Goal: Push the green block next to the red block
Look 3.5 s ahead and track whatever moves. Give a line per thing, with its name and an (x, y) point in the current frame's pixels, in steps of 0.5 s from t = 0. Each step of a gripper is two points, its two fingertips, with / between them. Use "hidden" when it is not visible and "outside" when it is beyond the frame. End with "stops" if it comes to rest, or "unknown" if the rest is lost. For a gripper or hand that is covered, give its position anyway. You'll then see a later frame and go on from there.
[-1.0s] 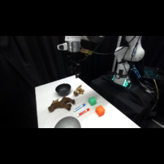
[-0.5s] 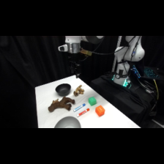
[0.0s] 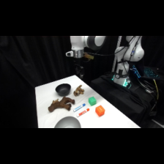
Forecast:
green block: (92, 101) (92, 101) (92, 101) (92, 101) (94, 103) (97, 105) stops
black robot gripper: (78, 74)/(82, 79) (81, 79)/(85, 83) (83, 84)/(87, 89) (84, 89)/(89, 94) (86, 92)/(92, 97) (88, 95)/(95, 100) (88, 94)/(95, 99) (83, 85)/(89, 91)

